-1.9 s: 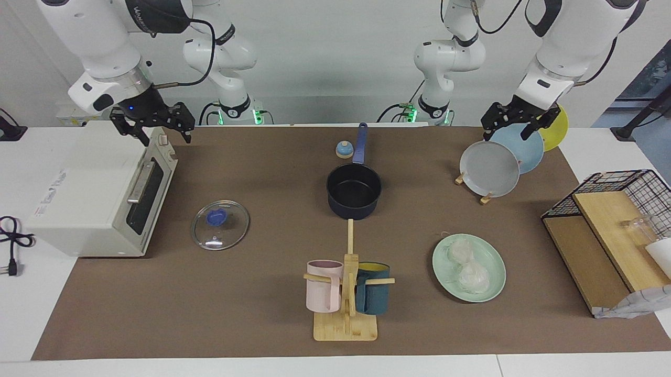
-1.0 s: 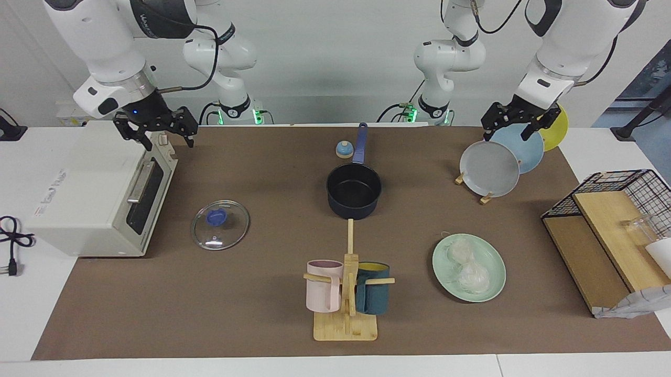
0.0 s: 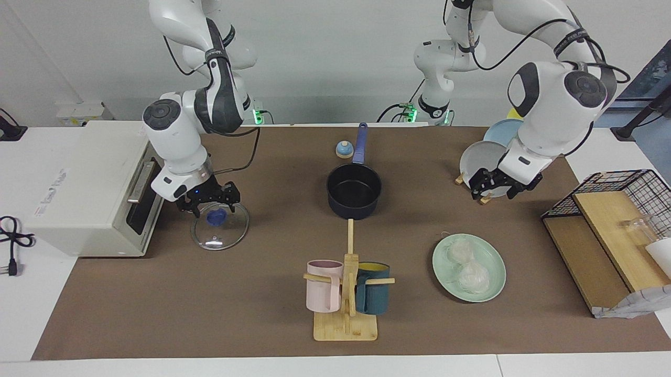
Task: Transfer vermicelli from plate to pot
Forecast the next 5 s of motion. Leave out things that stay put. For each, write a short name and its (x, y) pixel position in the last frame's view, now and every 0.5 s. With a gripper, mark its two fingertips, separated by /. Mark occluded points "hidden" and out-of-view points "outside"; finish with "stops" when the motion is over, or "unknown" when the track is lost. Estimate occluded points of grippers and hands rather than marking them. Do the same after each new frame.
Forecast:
white vermicelli bundle: (469, 267) (469, 267) (469, 267) (469, 267) (474, 269) (468, 209) (378, 173) (354, 182) (353, 191) stops
glass lid with blue knob: (220, 225) (220, 225) (220, 225) (220, 225) (220, 225) (220, 225) (220, 225) (219, 225) (219, 225) (225, 220) (269, 199)
robot's left gripper: (474, 207)/(506, 206) (455, 246)/(485, 246) (451, 256)/(481, 257) (455, 257)/(474, 258) (468, 254)/(475, 255) (462, 196)/(469, 196) (368, 151)/(375, 151) (346, 168)/(351, 168) (347, 181)/(352, 182) (358, 176)/(384, 177) (451, 163)/(482, 164)
robot's right gripper: (202, 218)/(233, 213) (205, 223)/(234, 217) (207, 225)/(233, 218) (207, 225)/(233, 218) (207, 225)/(233, 218) (207, 224)/(233, 217) (203, 224)/(229, 216) (204, 223)/(228, 216) (207, 222)/(227, 216) (212, 218)/(233, 211) (259, 193)/(282, 188)

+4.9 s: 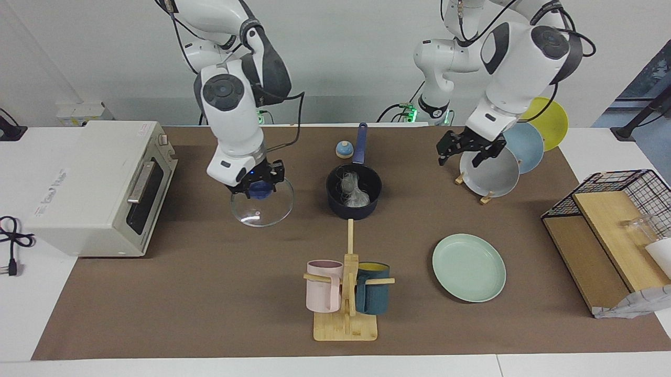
glass lid with blue knob: (261, 201) (320, 186) (351, 180) stops
robot's left gripper: (442, 164)/(473, 165) (470, 151)/(503, 151) (477, 139)/(511, 138) (477, 138)/(511, 137) (477, 140)/(511, 139) (478, 139)/(512, 139) (480, 139)/(514, 138) stops
robot's right gripper: (249, 196)/(272, 190) (321, 173)/(343, 175) (340, 171)/(362, 172) (346, 176)/(366, 176) (344, 177)/(364, 178) (345, 178)/(365, 179) (340, 179)/(365, 180) (301, 178)/(334, 179) (199, 140)/(238, 142) (165, 138)/(203, 140) (150, 143)/(190, 143)

